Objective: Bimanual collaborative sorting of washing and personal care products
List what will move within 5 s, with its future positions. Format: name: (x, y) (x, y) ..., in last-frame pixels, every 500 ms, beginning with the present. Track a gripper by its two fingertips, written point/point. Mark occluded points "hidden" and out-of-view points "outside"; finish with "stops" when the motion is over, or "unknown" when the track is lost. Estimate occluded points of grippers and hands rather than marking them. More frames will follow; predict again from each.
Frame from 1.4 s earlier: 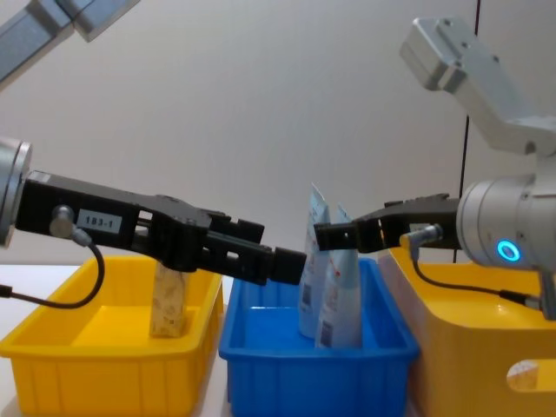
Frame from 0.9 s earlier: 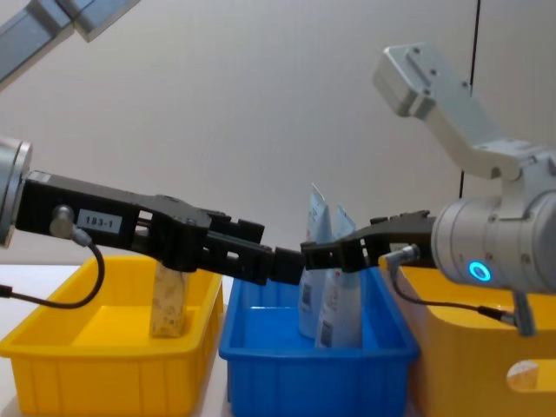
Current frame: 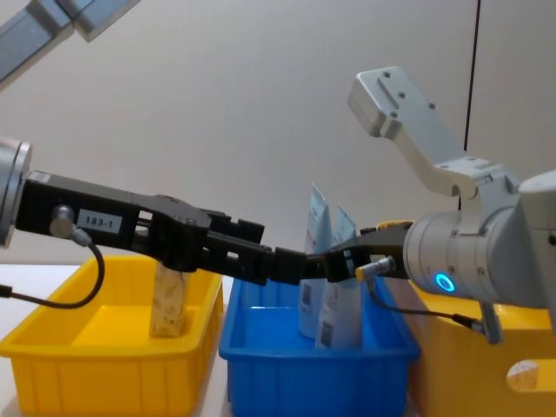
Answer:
light blue and white tube: (339, 290) (339, 290) (336, 290) (335, 287) (336, 259) (342, 197) (378, 126) (432, 92) (482, 105) (503, 257) (506, 307)
right gripper: (301, 267)/(355, 243) (305, 264)/(352, 244) (319, 260)/(338, 250) (325, 256)/(334, 249) (329, 227)/(337, 220) (342, 161)/(350, 155) (382, 91)/(389, 85) (441, 52)/(447, 47) (489, 64)/(495, 60) (490, 76)/(503, 75) (485, 82)/(510, 82)

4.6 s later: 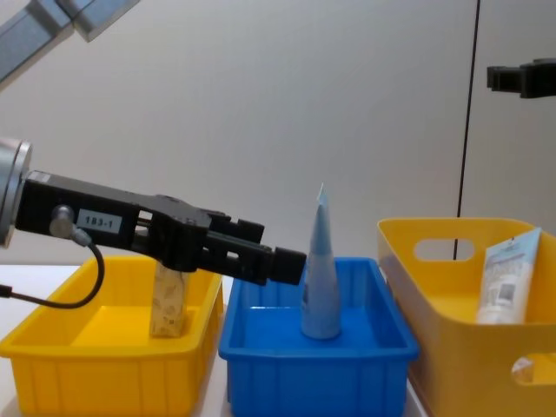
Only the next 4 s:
light blue and white tube: (506, 294) (506, 310) (506, 316) stops
left gripper: (301, 268)/(261, 235) (301, 268)/(261, 235) (301, 268)/(261, 235) (301, 251)/(258, 222) (287, 207)/(237, 192) (267, 170)/(211, 166) (259, 161)/(202, 160) stops
right gripper: (489, 78)/(504, 78) (484, 83)/(511, 83) (483, 85)/(515, 86) (478, 82)/(510, 83) (462, 80)/(493, 82) (448, 85)/(476, 87) (443, 95)/(471, 96) stops

